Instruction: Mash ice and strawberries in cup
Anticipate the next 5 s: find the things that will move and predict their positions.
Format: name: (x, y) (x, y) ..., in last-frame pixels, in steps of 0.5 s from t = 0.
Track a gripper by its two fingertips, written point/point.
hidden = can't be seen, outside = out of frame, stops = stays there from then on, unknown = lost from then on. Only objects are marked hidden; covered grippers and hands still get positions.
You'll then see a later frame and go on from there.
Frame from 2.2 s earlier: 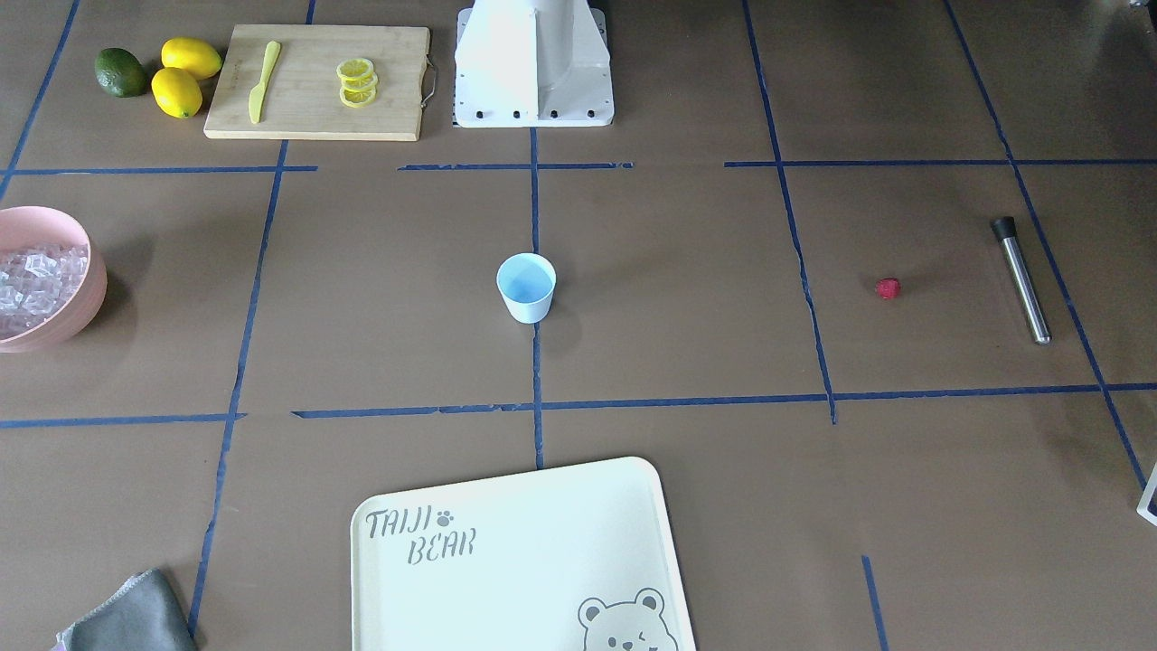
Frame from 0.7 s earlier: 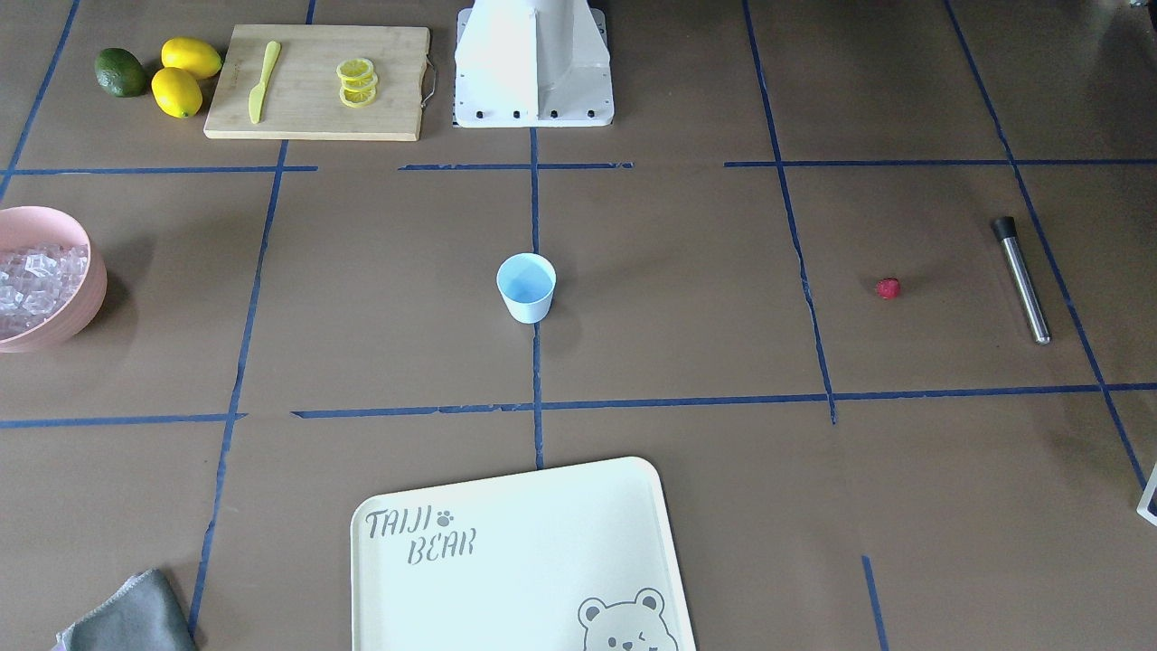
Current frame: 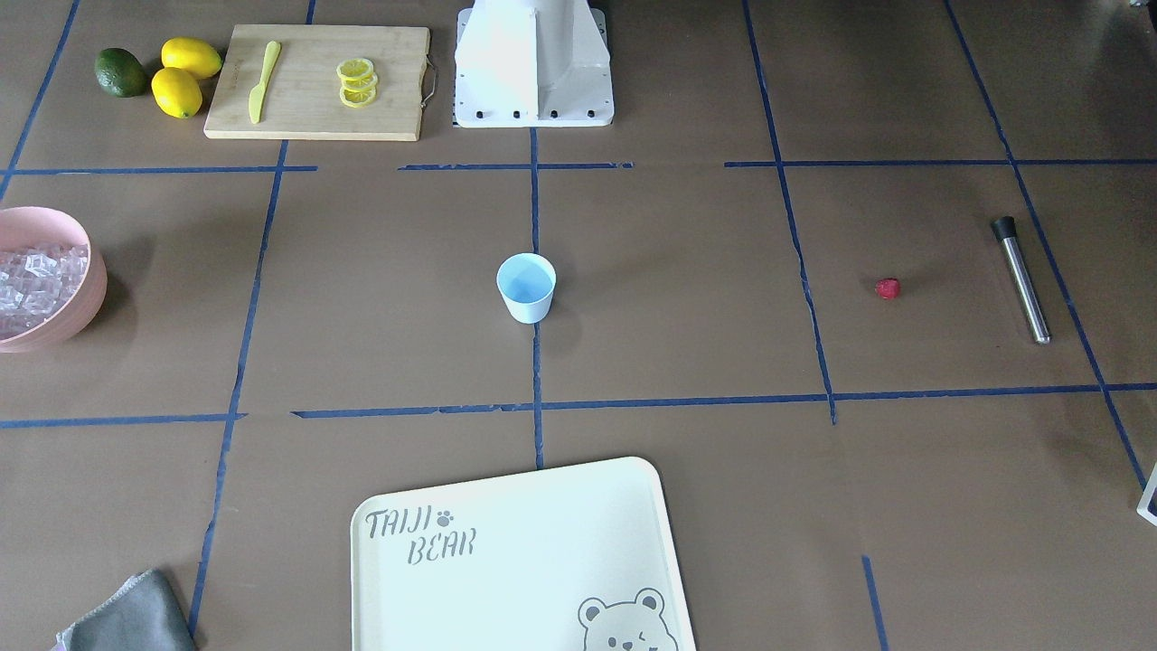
clear ice cube: (40, 266) (40, 266) (40, 266) (42, 264) (53, 257) (115, 245) (237, 242) (377, 255) (517, 268) (530, 277) (528, 285)
robot's right gripper: outside (66, 246)/(20, 235) (95, 251)/(48, 239) (94, 257)/(51, 245) (86, 255)/(71, 251) (118, 231)/(105, 231) (303, 221)/(292, 221) (505, 247)/(493, 243) (536, 263)/(524, 259) (544, 265)/(511, 253) (454, 255)/(402, 235)

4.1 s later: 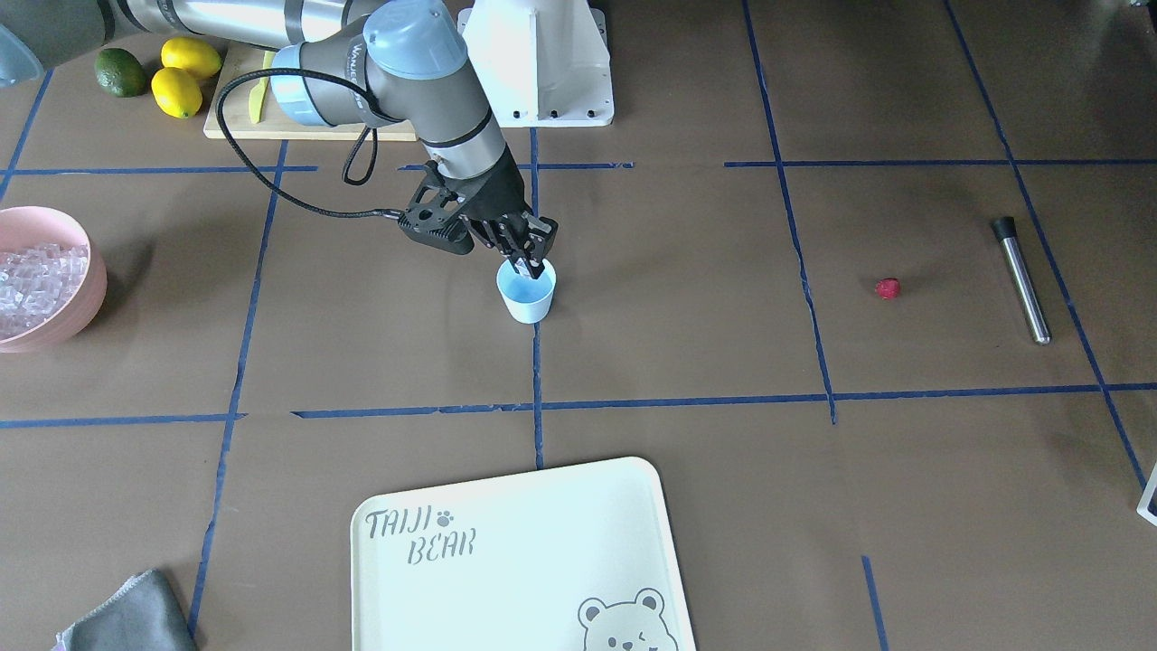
clear ice cube: (532, 269) (530, 278) (528, 286) stops
robot's right gripper: (536, 264)/(524, 260) (545, 264)/(507, 251) (431, 253)/(379, 234) (217, 242)/(159, 234) (77, 239)/(8, 242) (30, 260)/outside (50, 263)/outside (73, 268)/(2, 277) (75, 273)/(9, 280) (73, 278)/(10, 285) (65, 282)/(25, 287)

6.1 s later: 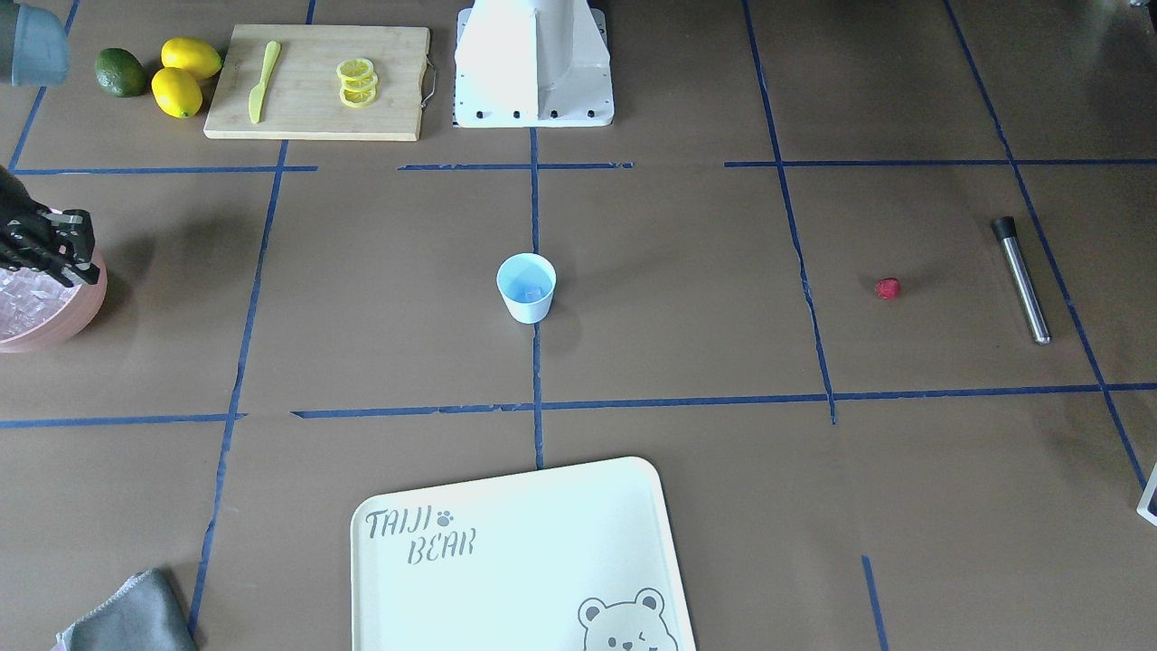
clear ice cube: (83, 280) (285, 260) (451, 254) (523, 276) (524, 282) (525, 288) stops
robot's right gripper: (120, 266)/(104, 268) (310, 238)/(296, 238) (488, 251)/(475, 247) (534, 268)/(521, 264) (547, 267)/(513, 258) (478, 270)/(425, 254) (239, 269)/(185, 261) (97, 240)/(34, 242) (67, 250)/(1, 255) (64, 258)/outside (62, 264)/(6, 266)

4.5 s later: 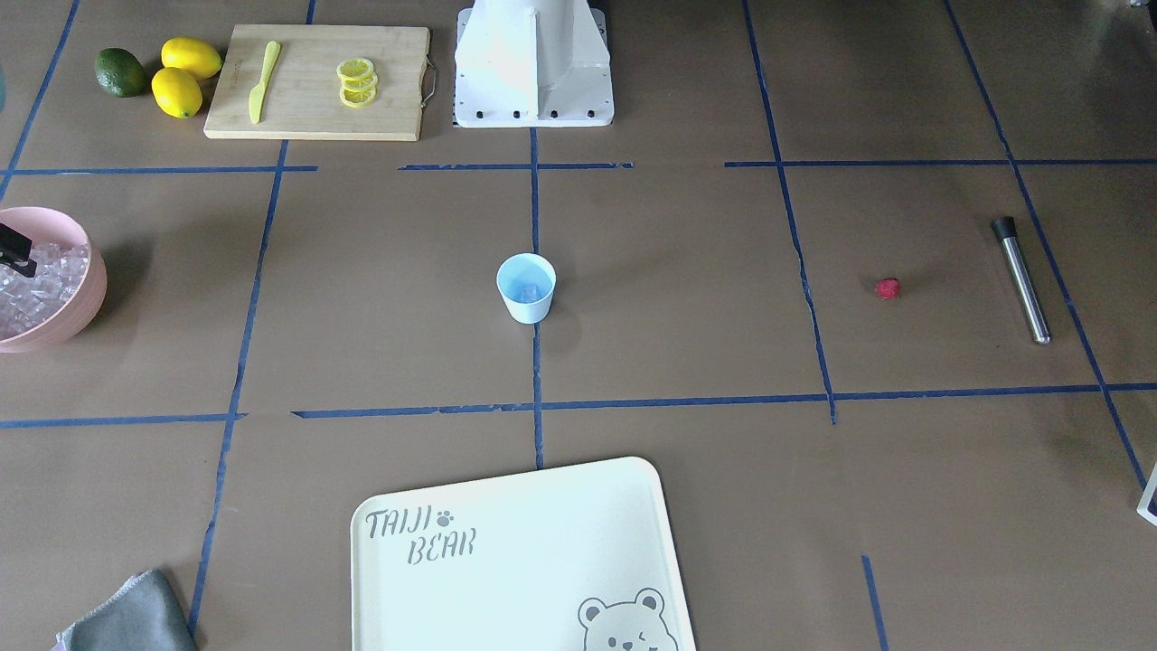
clear ice cube: (9, 286) (9, 286) (9, 286) (9, 286) (9, 286) (26, 281) (92, 260) (228, 263) (377, 270) (518, 277) (527, 281)
robot's right gripper: (64, 258)/outside (62, 264)/(5, 266) (55, 267)/(17, 268) (57, 266)/(17, 267) (52, 267)/(28, 267) (52, 264)/(36, 265) (111, 246)/(96, 246) (314, 227)/(301, 226) (493, 243)/(480, 240) (533, 270)/(520, 266) (539, 264)/(521, 259)

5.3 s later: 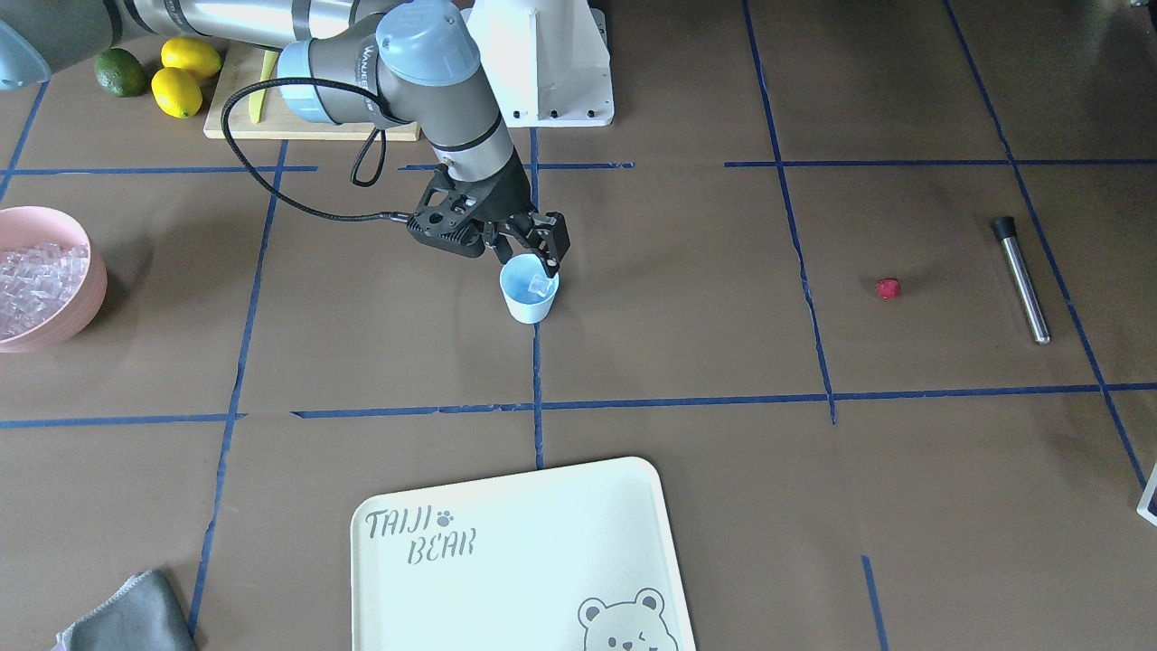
red strawberry: (888, 289) (888, 289) (888, 289) (888, 289) (888, 289) (888, 289) (888, 289) (887, 289) (886, 289) (802, 283) (667, 273)
robot's left gripper: outside outside (1129, 259)/(1064, 247) (1011, 279)/(949, 272) (955, 281)/(896, 276) (931, 281)/(873, 277) (923, 283)/(865, 279) (911, 289)/(872, 286) (897, 290)/(877, 289) (850, 294)/(830, 292) (659, 275)/(638, 273)
robot's right gripper: (549, 263)/(512, 252) (545, 259)/(492, 243) (368, 252)/(319, 233) (143, 247)/(91, 240) (77, 236)/(20, 235) (75, 235)/(17, 234) stops

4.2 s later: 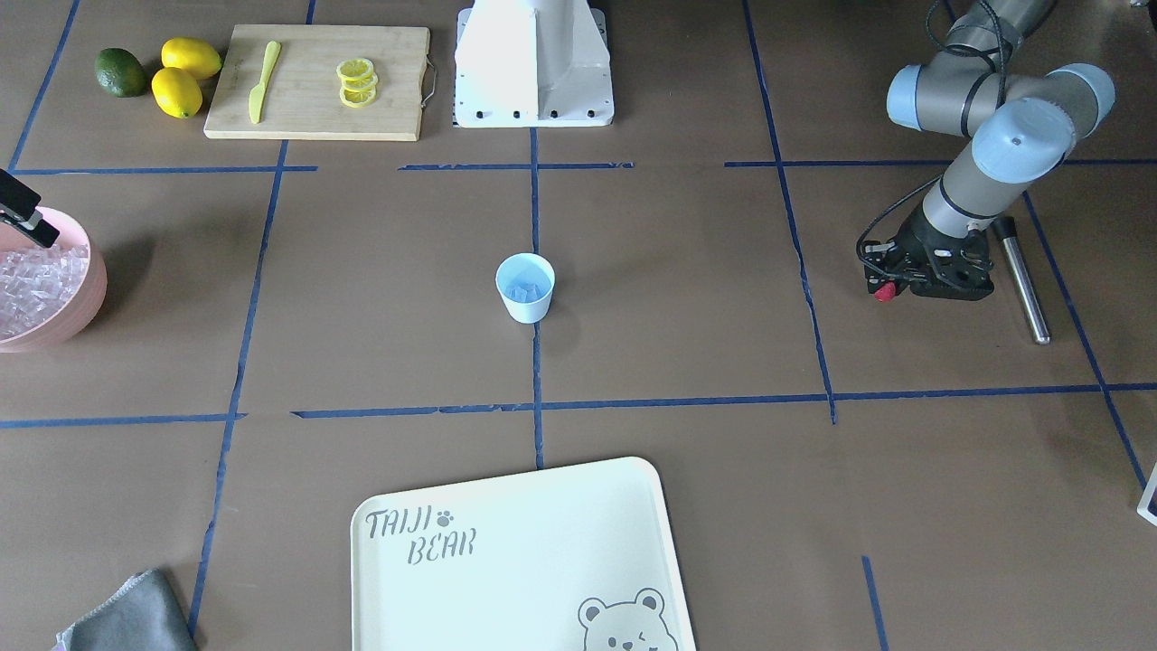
red strawberry: (886, 289) (751, 279) (615, 269) (544, 270) (539, 283) stops
robot's left gripper: (891, 291)/(871, 289) (791, 295)/(770, 293) (594, 270)/(573, 268) (541, 259)/(519, 258) (541, 255)/(512, 255) (584, 249)/(527, 245) (785, 270)/(729, 260) (995, 290)/(944, 282) (1057, 298)/(1009, 297) (1065, 294)/(1019, 295) (1069, 293)/(1016, 294)
robot's right gripper: (76, 232)/(18, 232) (74, 231)/(16, 230) (67, 225)/(9, 225) (66, 219)/(8, 220) (64, 219)/(6, 219) (57, 218)/outside stops

